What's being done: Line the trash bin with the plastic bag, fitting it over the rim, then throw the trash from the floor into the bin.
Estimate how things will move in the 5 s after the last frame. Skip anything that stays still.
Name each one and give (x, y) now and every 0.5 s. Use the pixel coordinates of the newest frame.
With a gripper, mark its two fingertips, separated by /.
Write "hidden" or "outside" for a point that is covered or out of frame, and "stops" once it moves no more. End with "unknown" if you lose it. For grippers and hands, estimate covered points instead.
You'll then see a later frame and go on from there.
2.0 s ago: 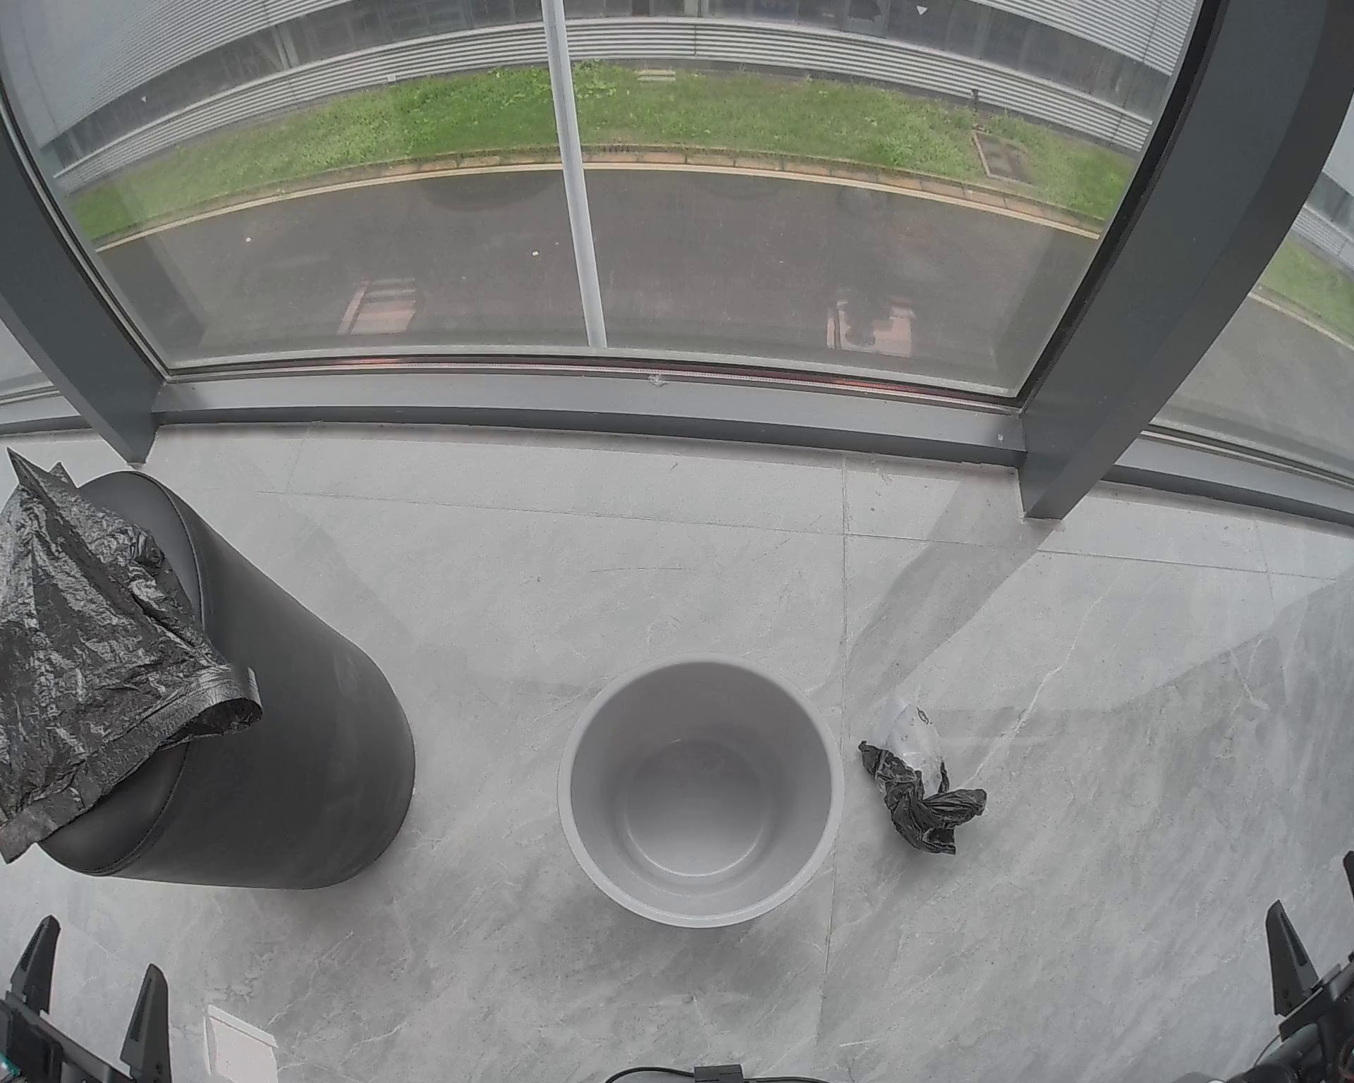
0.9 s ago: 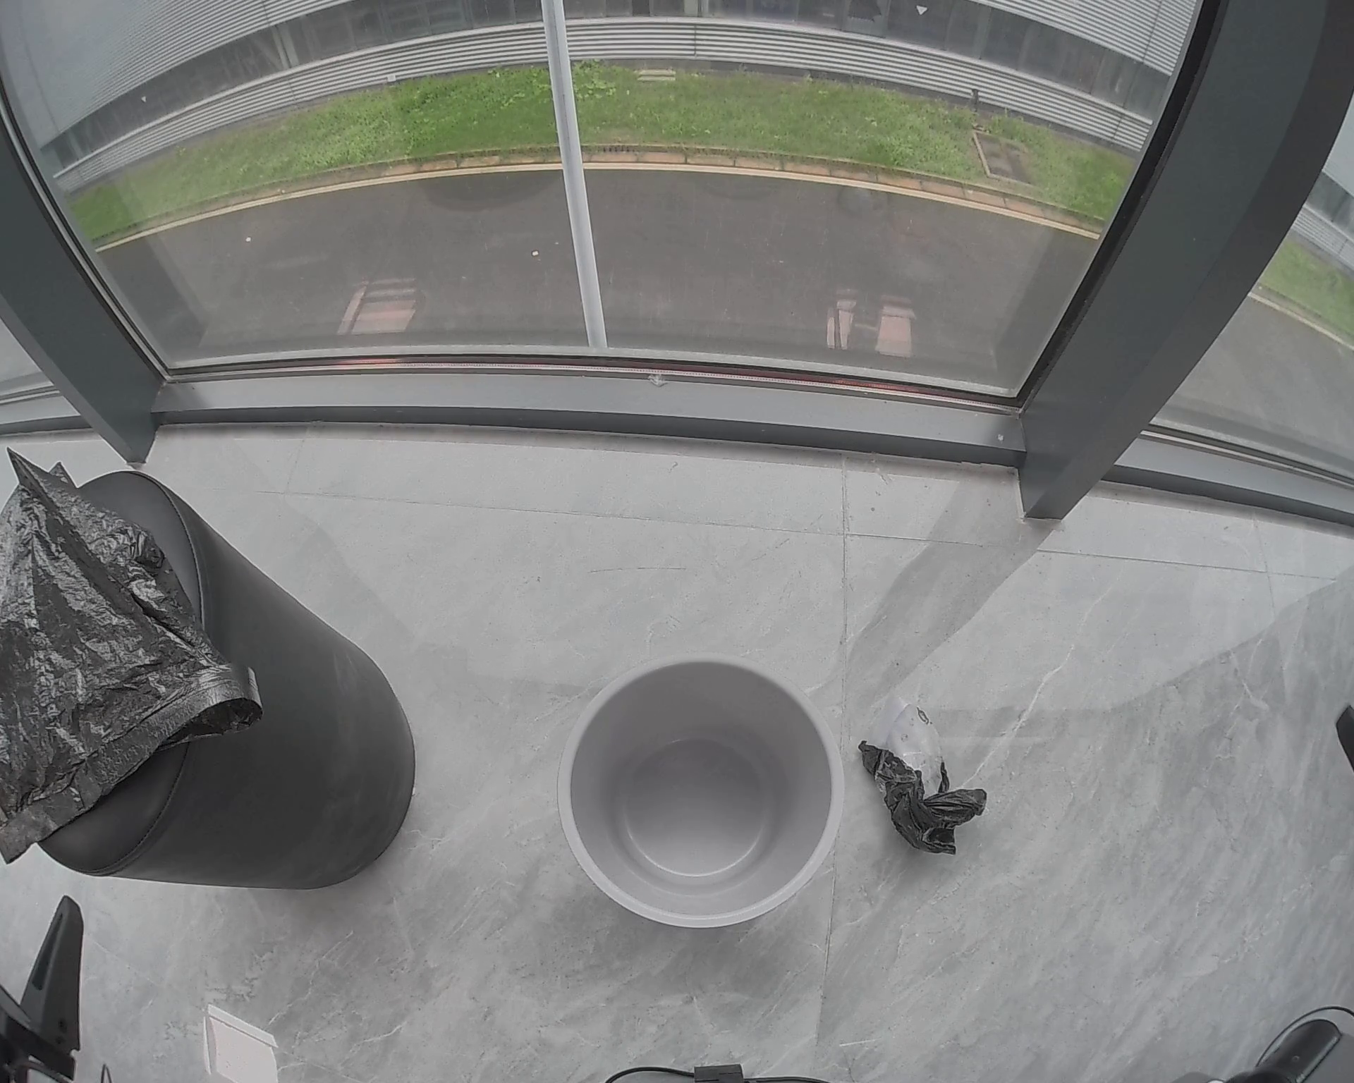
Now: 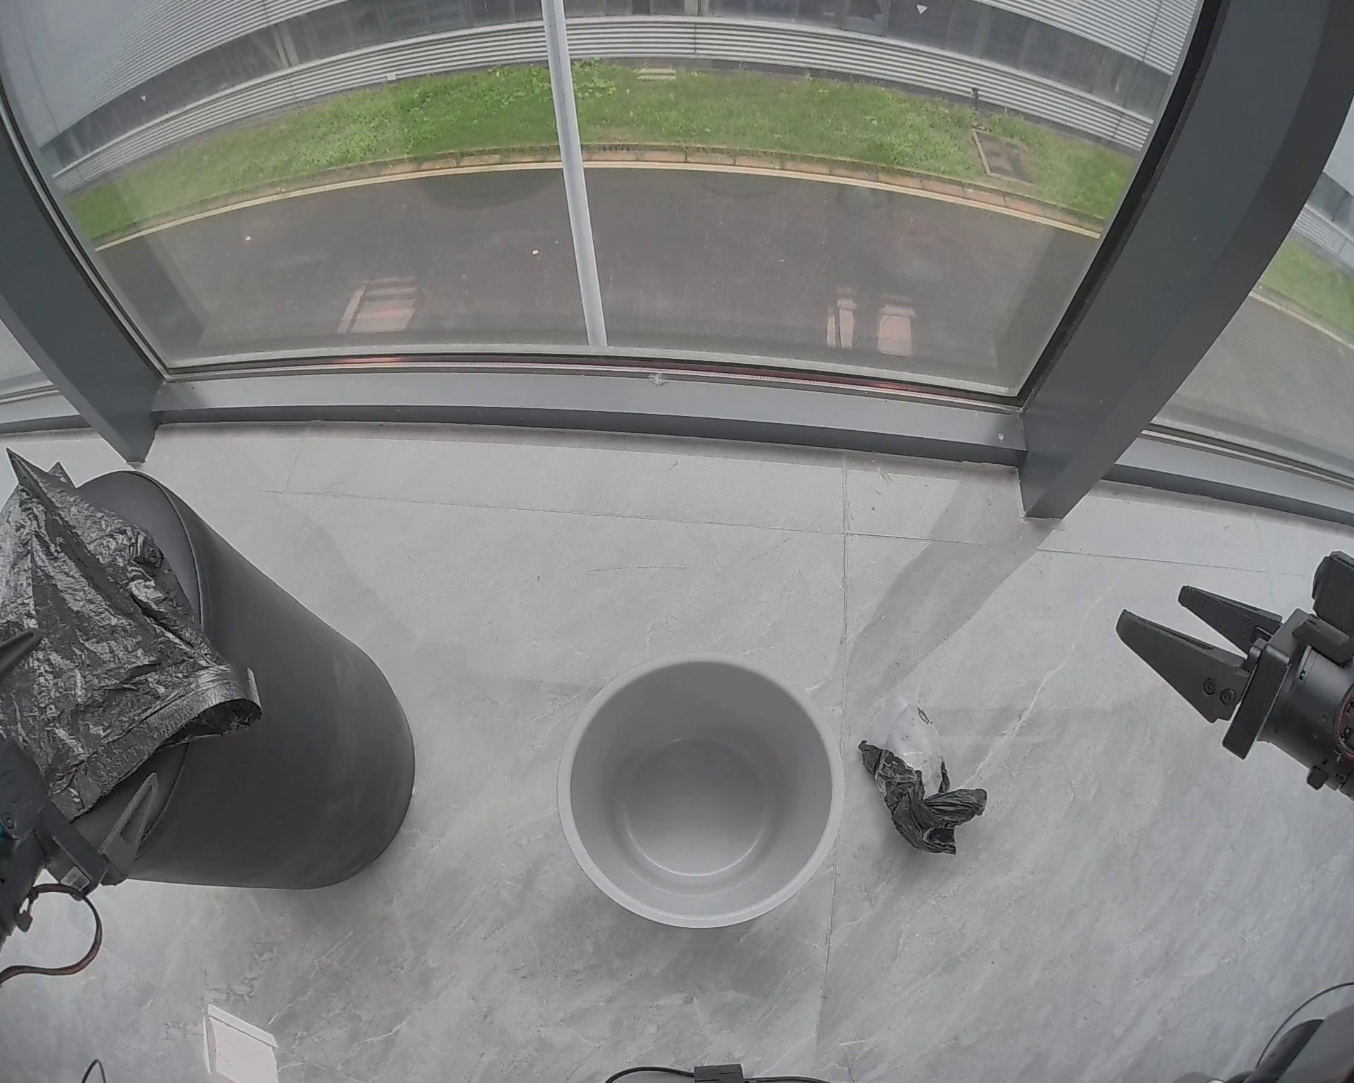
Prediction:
black plastic bag: (97, 652) (97, 652) (97, 652) (97, 652) (97, 652) (97, 649) (92, 636) (86, 625) (80, 613) (144, 586) (207, 561)
robot's left gripper: (53, 645)/(157, 781) (77, 678)/(175, 802) (95, 640)/(192, 759) (113, 616)/(206, 731) (127, 579)/(222, 685) (126, 561)/(224, 663) (168, 590)/(200, 621) (180, 582)/(185, 585) (168, 467)/(173, 465) (285, 448)/(286, 442) (317, 483)/(315, 474)
robot's right gripper: (1129, 620)/(1186, 595) (1101, 644)/(1163, 620) (1079, 667)/(1144, 642) (1064, 664)/(1131, 641) (1057, 676)/(1126, 653) (1057, 676)/(1126, 654) (1058, 676)/(1127, 654) (1058, 679)/(1127, 657) (1045, 691)/(1115, 668) (1032, 705)/(1103, 681) (1001, 726)/(1076, 691)

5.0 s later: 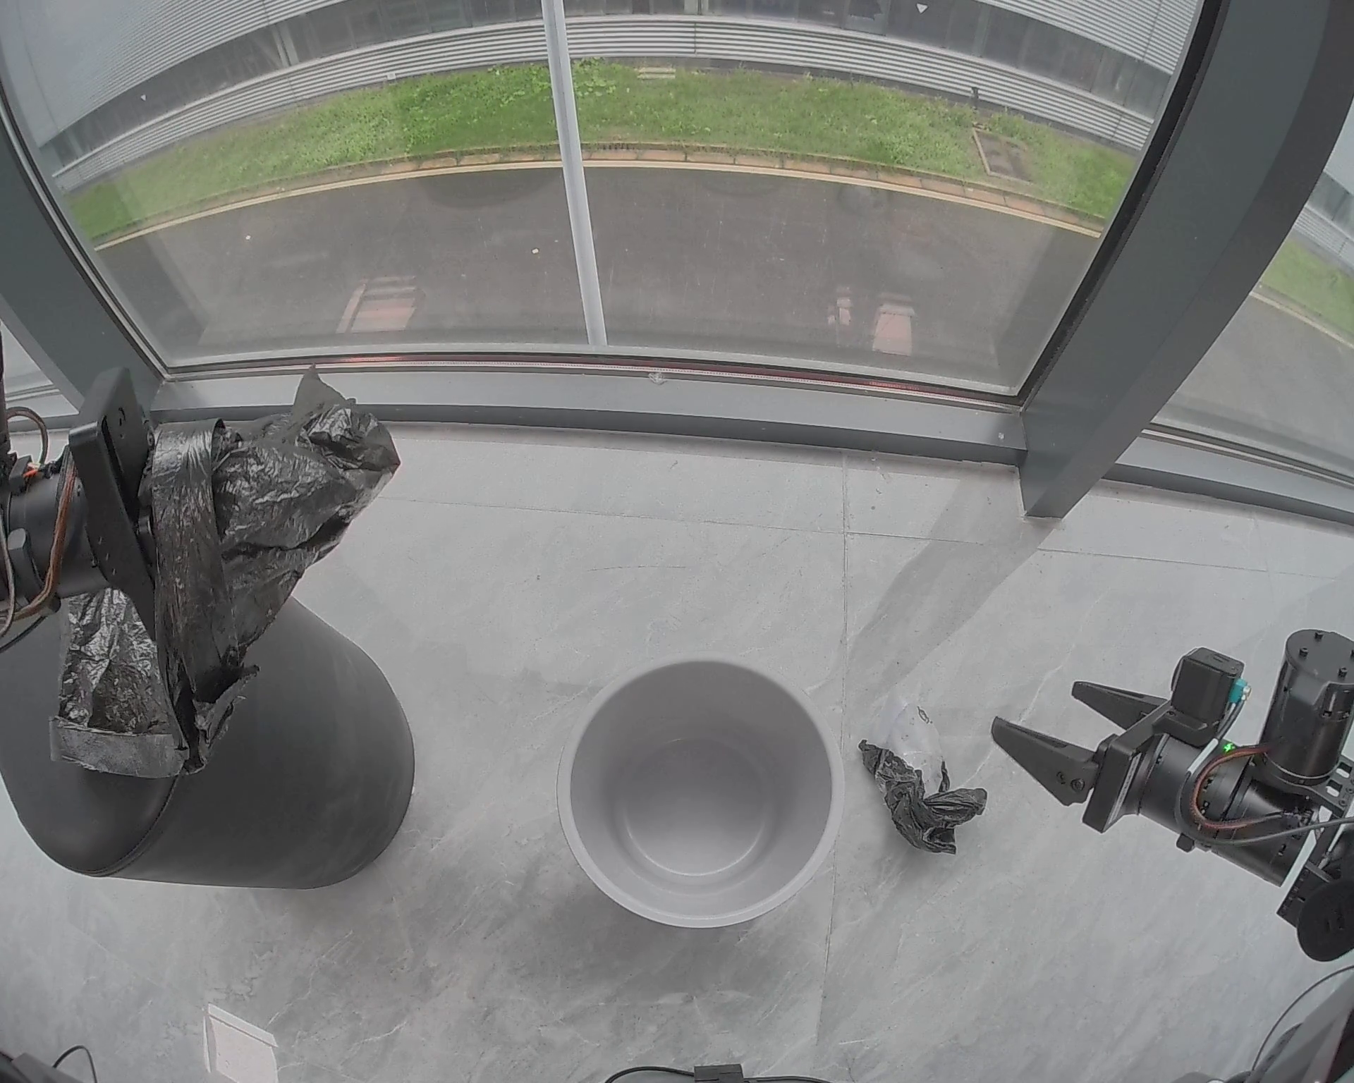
black plastic bag: (207, 561) (333, 496) (459, 427) (525, 379) (535, 379) (510, 357) (488, 343) (489, 374) (493, 437) (508, 539) (584, 761)
robot's left gripper: (317, 483)/(315, 474) (413, 435)/(411, 424) (552, 200)/(550, 185) (620, 188)/(618, 172) (629, 191)/(627, 175) (598, 162)/(595, 145) (590, 164)/(587, 146) (590, 172)/(587, 154) (586, 176)/(583, 159) (533, 325)/(530, 312) (498, 618)/(495, 611)
robot's right gripper: (1001, 726)/(1076, 691) (894, 740)/(987, 687) (789, 730)/(910, 668) (687, 803)/(822, 715) (552, 799)/(696, 716) (536, 734)/(677, 674) (566, 675)/(717, 634) (570, 673)/(651, 646) (614, 685)/(620, 683) (649, 820)/(653, 815) (744, 877)/(746, 873)

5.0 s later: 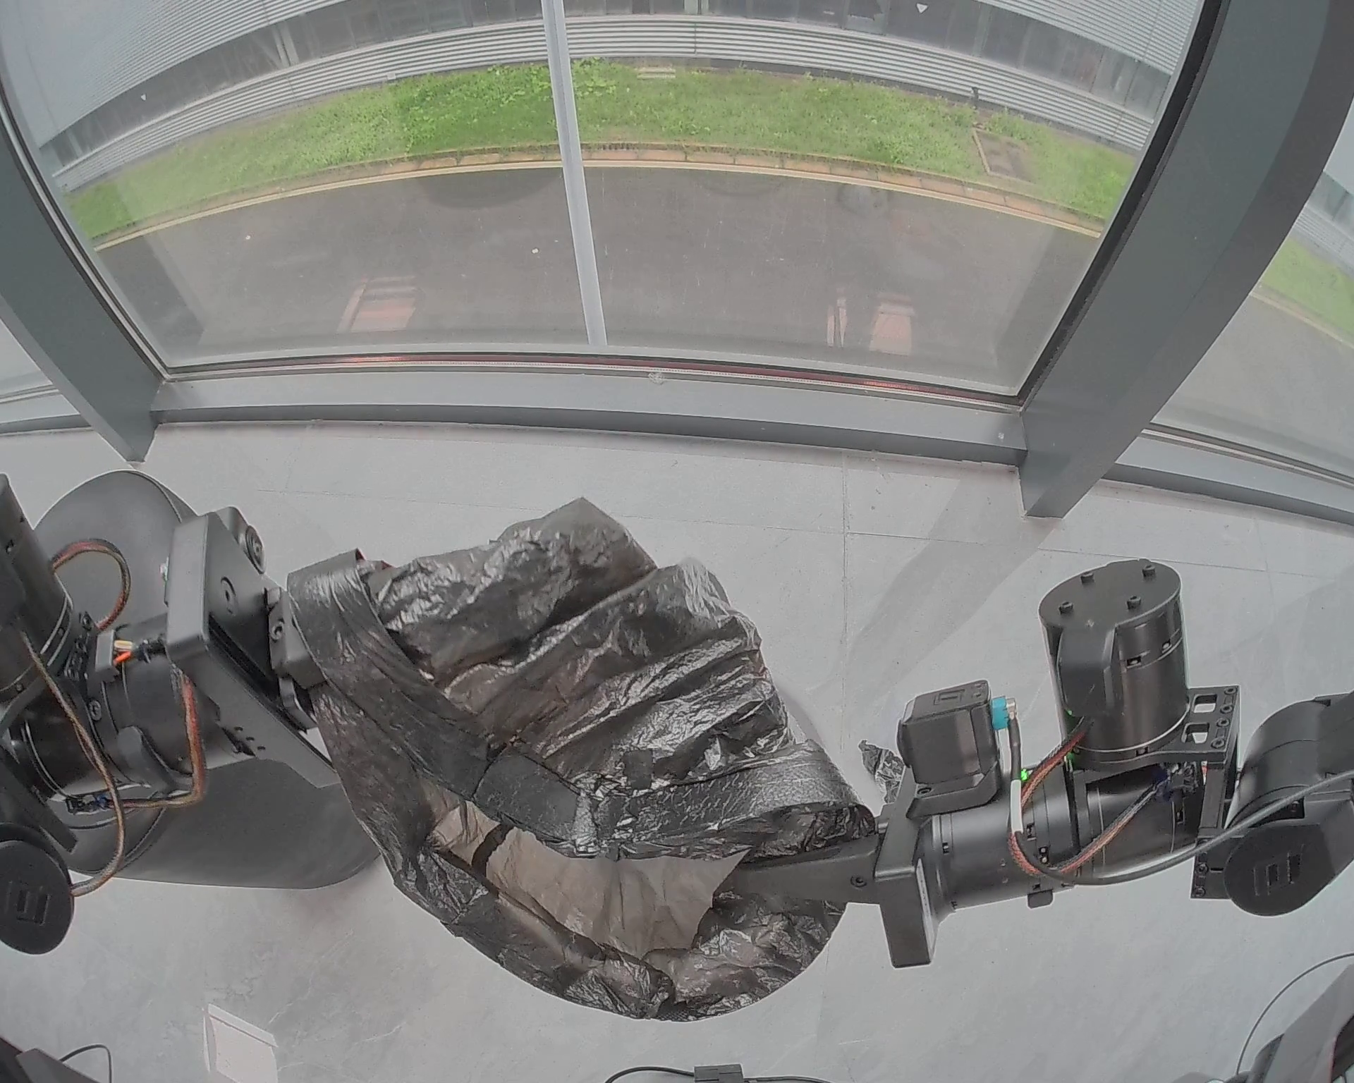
black plastic bag: (584, 761) (635, 842) (643, 829) (650, 819) (656, 797) (666, 764) (673, 761) (677, 753) (698, 806) (707, 824) (715, 842)
robot's left gripper: (498, 618)/(495, 611) (562, 701)/(561, 695) (589, 733)/(589, 728) (600, 720)/(599, 715) (602, 693)/(601, 688) (590, 645)/(589, 640) (583, 663)/(585, 660) (610, 658)/(613, 656) (621, 745)/(624, 743) (640, 793)/(643, 791) (645, 808)/(648, 806)
robot's right gripper: (744, 877)/(746, 873) (745, 946)/(746, 943) (728, 950)/(730, 947) (724, 900)/(726, 898) (738, 852)/(740, 850) (769, 804)/(771, 803) (777, 786)/(779, 785) (769, 767)/(771, 765) (793, 826)/(795, 824) (811, 873)/(813, 871) (820, 872)/(822, 870)

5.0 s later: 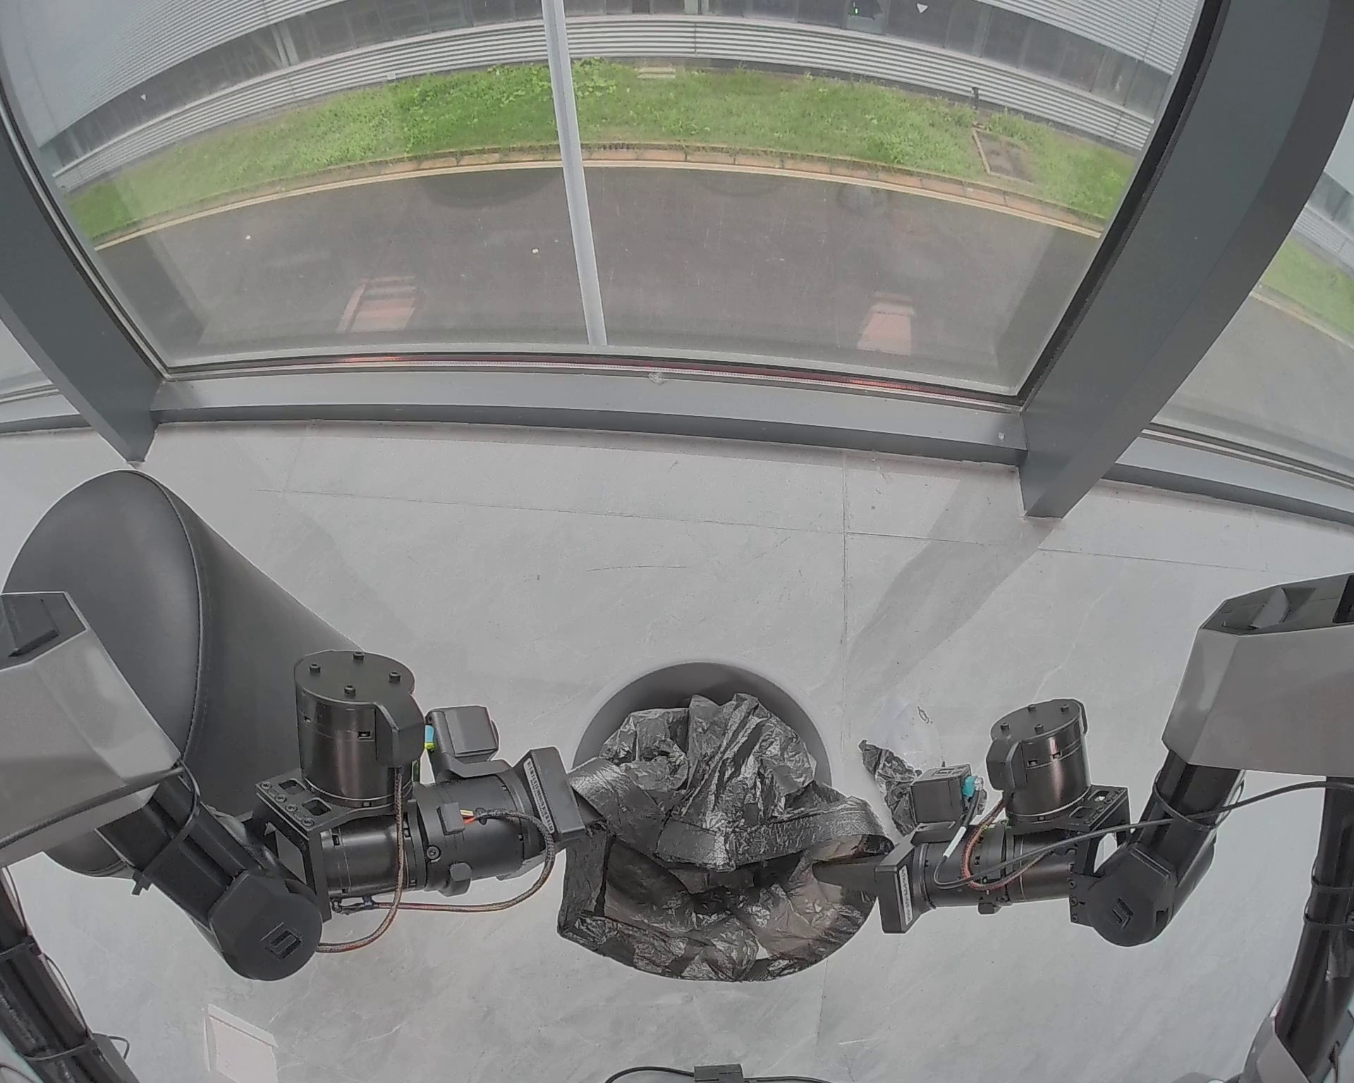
black plastic bag: (715, 842) (706, 837) (696, 831) (688, 829) (683, 829) (685, 825) (693, 817) (700, 806) (703, 793) (704, 783) (704, 778)
robot's left gripper: (645, 808)/(648, 806) (645, 807)/(648, 805) (649, 801)/(652, 799) (648, 797)/(651, 794) (647, 794)/(650, 792) (647, 793)/(650, 791) (648, 786)/(651, 784) (653, 743)/(656, 741) (639, 756)/(642, 754) (625, 744)/(628, 742) (592, 739)/(613, 730)
robot's right gripper: (820, 872)/(822, 870) (797, 897)/(861, 845) (794, 868)/(871, 810) (721, 877)/(817, 802) (700, 883)/(795, 808) (713, 818)/(816, 753) (725, 802)/(832, 739) (782, 741)/(891, 691) (801, 684)/(912, 643) (811, 653)/(920, 619) (800, 643)/(908, 609)

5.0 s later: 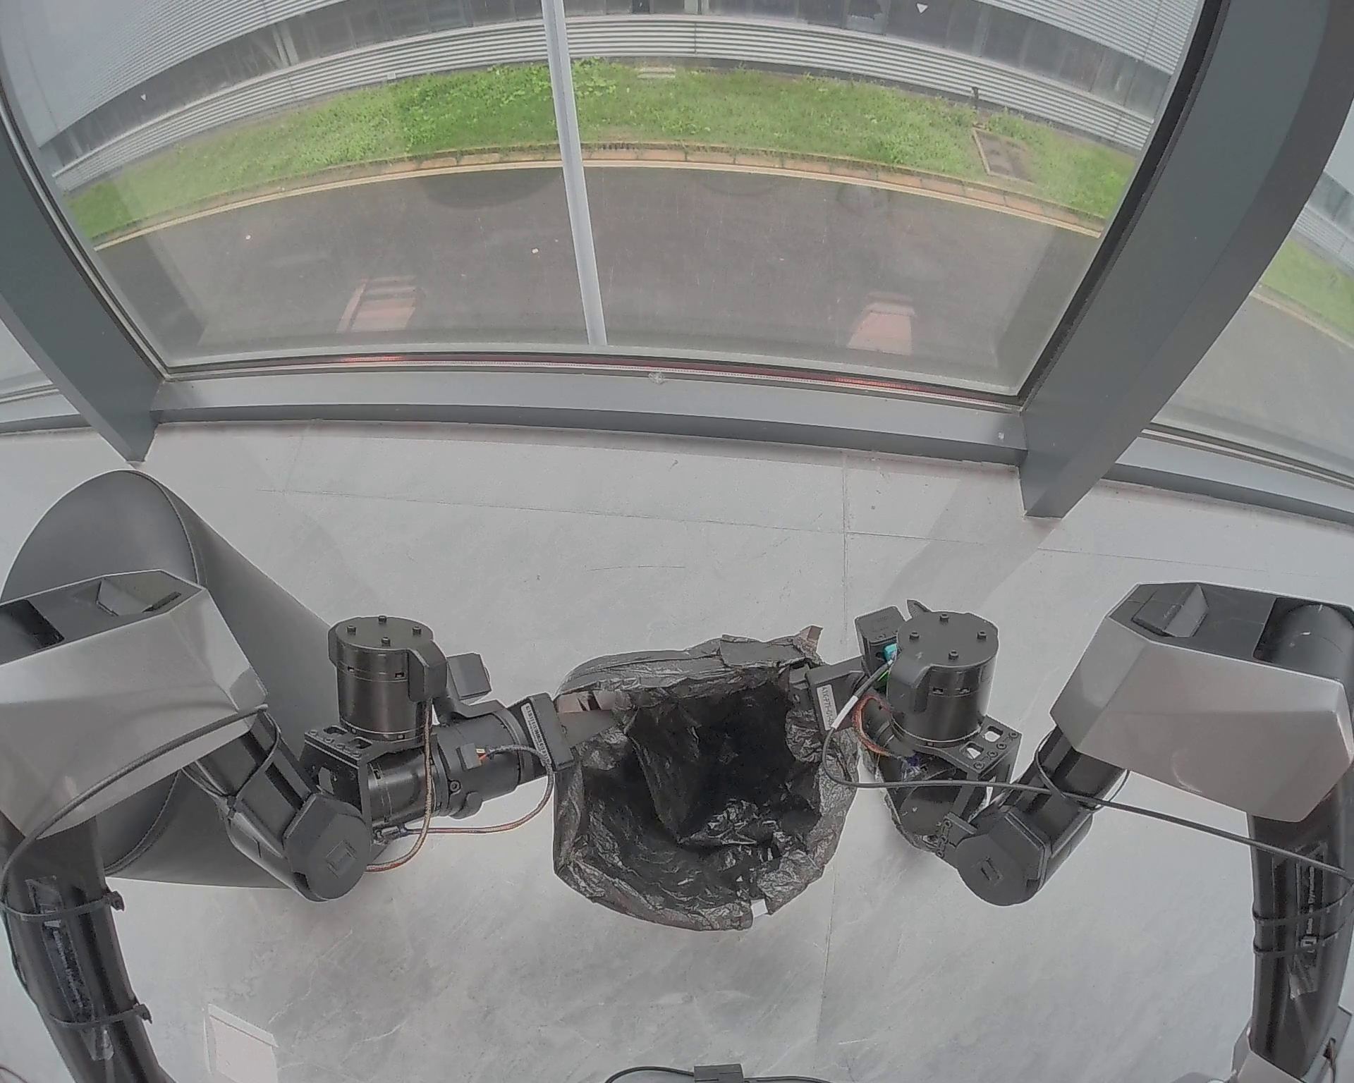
robot's left gripper: (592, 739)/(613, 730) (541, 736)/(623, 715) (512, 713)/(597, 693) (497, 720)/(578, 699) (497, 736)/(578, 721) (474, 753)/(559, 748) (466, 772)/(553, 773) (481, 784)/(564, 782) (484, 763)/(566, 757) (487, 725)/(569, 717) (487, 726)/(569, 716)
robot's right gripper: (800, 643)/(908, 609) (803, 642)/(910, 610) (810, 638)/(916, 607) (806, 622)/(909, 594) (793, 640)/(895, 611) (794, 640)/(895, 612) (796, 638)/(897, 610) (795, 640)/(897, 612) (793, 635)/(895, 607) (780, 588)/(883, 563) (827, 590)/(839, 587)

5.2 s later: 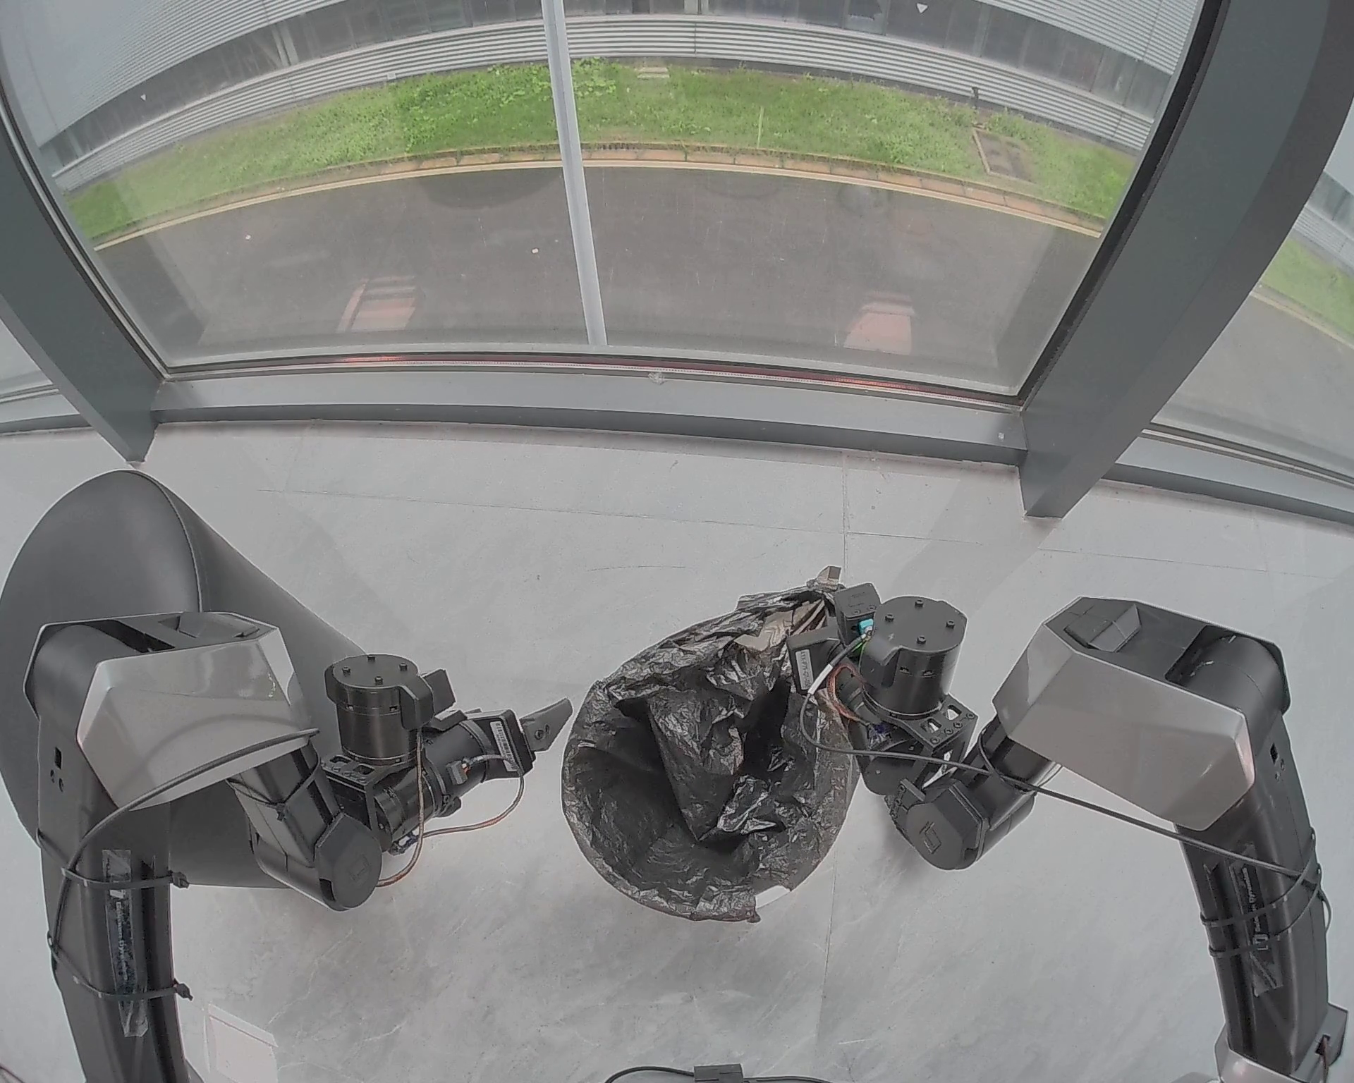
robot's left gripper: (486, 727)/(568, 717) (486, 731)/(568, 721) (476, 713)/(558, 699) (456, 691)/(538, 673) (455, 688)/(537, 670) (458, 691)/(540, 673) (461, 694)/(543, 676) (458, 705)/(541, 689) (467, 701)/(548, 684) (470, 694)/(553, 679) (463, 633)/(563, 626)
robot's right gripper: (830, 594)/(836, 592) (779, 598)/(883, 575) (776, 582)/(883, 558) (784, 610)/(889, 581) (791, 614)/(896, 585) (655, 708)/(767, 659) (660, 702)/(764, 660) (651, 701)/(750, 660) (652, 731)/(746, 689) (661, 741)/(756, 698) (685, 777)/(791, 726)

